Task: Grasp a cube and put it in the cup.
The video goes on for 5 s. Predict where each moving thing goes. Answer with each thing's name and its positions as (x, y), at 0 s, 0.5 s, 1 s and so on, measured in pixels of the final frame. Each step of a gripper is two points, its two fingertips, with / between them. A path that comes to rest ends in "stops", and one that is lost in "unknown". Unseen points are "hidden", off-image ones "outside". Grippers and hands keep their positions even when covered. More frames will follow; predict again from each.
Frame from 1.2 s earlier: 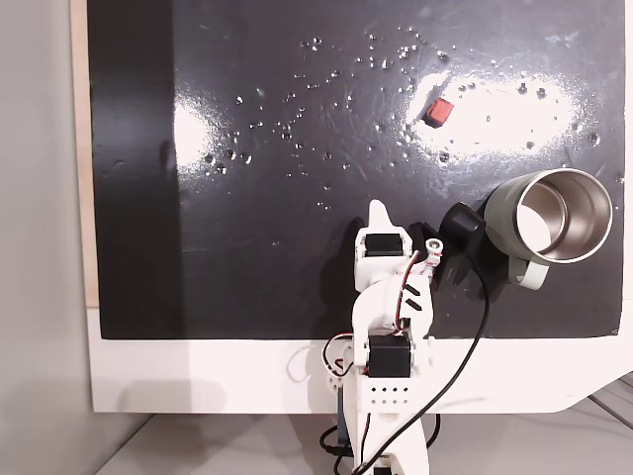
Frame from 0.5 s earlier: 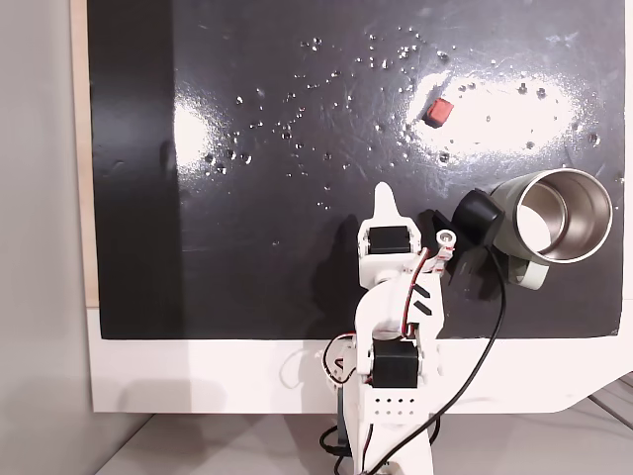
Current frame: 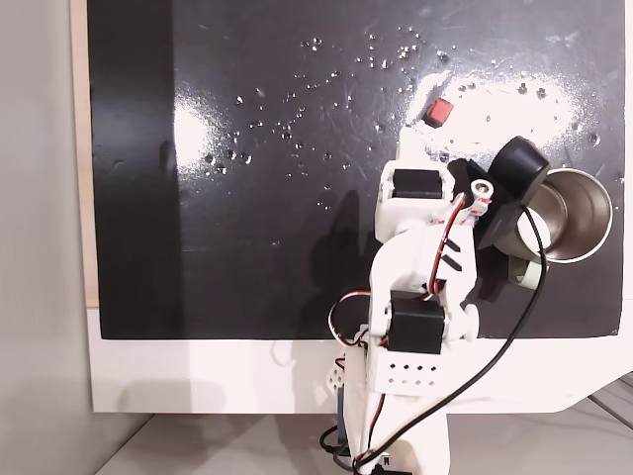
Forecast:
gripper: (405, 132)/(405, 132) (424, 80)/(424, 80) (432, 82)/(432, 82) (439, 104)/(439, 104) (442, 106)/(442, 106) (449, 114)/(475, 77) (446, 117)/(472, 76) (437, 119)/(460, 79) (430, 124)/(452, 86) (435, 130)/(451, 102) (438, 131)/(443, 122)

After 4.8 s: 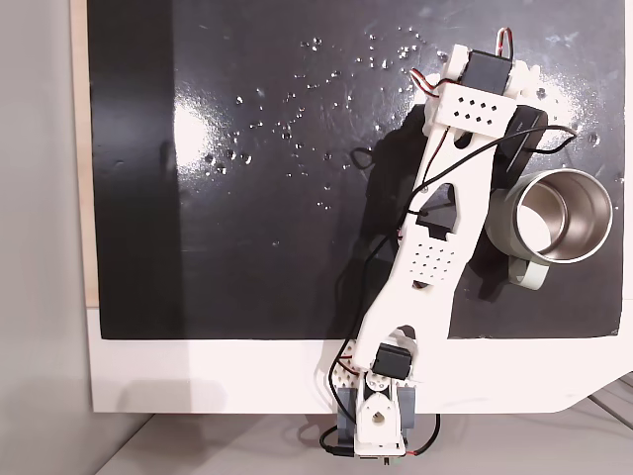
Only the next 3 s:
gripper: (437, 131)/(443, 122) (445, 119)/(450, 110) (441, 67)/(448, 54) (468, 63)/(476, 50) (564, 115)/(575, 103) (578, 193)/(588, 182) (558, 217)/(565, 206)

